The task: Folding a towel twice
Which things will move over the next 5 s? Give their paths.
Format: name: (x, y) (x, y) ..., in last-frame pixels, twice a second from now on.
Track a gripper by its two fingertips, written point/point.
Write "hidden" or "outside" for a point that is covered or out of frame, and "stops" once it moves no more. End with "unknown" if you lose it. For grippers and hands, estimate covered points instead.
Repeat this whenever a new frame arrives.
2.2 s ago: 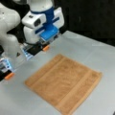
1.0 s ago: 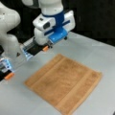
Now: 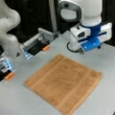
gripper: (83, 53)/(98, 48) (90, 58)/(104, 53) (92, 61)/(107, 58) (96, 65)/(110, 62) (95, 69)/(110, 67) (95, 70)/(109, 68) (94, 72)/(108, 69) (94, 75)/(107, 73) (94, 77)/(107, 74) (93, 77)/(107, 74) (96, 75)/(103, 74)

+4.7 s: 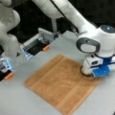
brown towel: (64, 83) (64, 83) (64, 82) (61, 82) (59, 82) (57, 81) (55, 76) (54, 74) (53, 73) stops
gripper: (93, 76)/(107, 74) (96, 76)/(101, 75) (98, 75)/(98, 74) (95, 66)/(96, 66) (89, 64)/(89, 64) (77, 57)/(78, 57) (72, 52)/(73, 52) (64, 52)/(65, 52) (56, 50)/(57, 50) (58, 50)/(59, 50) (55, 51)/(65, 50)

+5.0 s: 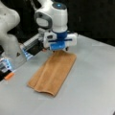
gripper: (55, 51)/(65, 50) (54, 49)/(66, 49) (52, 45)/(64, 44) (58, 48)/(70, 46) (67, 52)/(79, 47) (68, 54)/(79, 50) (67, 54)/(78, 51) (69, 56)/(79, 53) (69, 58)/(80, 55) (68, 59)/(79, 56) (70, 59)/(77, 57)

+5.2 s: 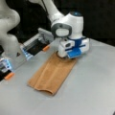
brown towel: (54, 73) (54, 72) (53, 73) (52, 75) (51, 75) (49, 76) (48, 78) (48, 79) (47, 80) (47, 80) (47, 81)
gripper: (71, 59)/(76, 58) (73, 58)/(74, 58) (70, 54)/(71, 54) (68, 55)/(69, 54) (63, 54)/(64, 54) (58, 57)/(58, 56) (53, 63)/(54, 62) (48, 69)/(49, 68) (48, 75)/(48, 74) (49, 80)/(49, 79) (48, 84)/(49, 83)

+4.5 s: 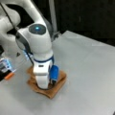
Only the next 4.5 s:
gripper: (49, 80)/(49, 79) (48, 84)/(49, 83) (47, 87)/(48, 86) (48, 88)/(48, 87) (47, 88)/(47, 87) (45, 92)/(48, 84) (42, 94)/(47, 81) (36, 89)/(41, 75) (34, 79)/(39, 66) (35, 69)/(43, 57)

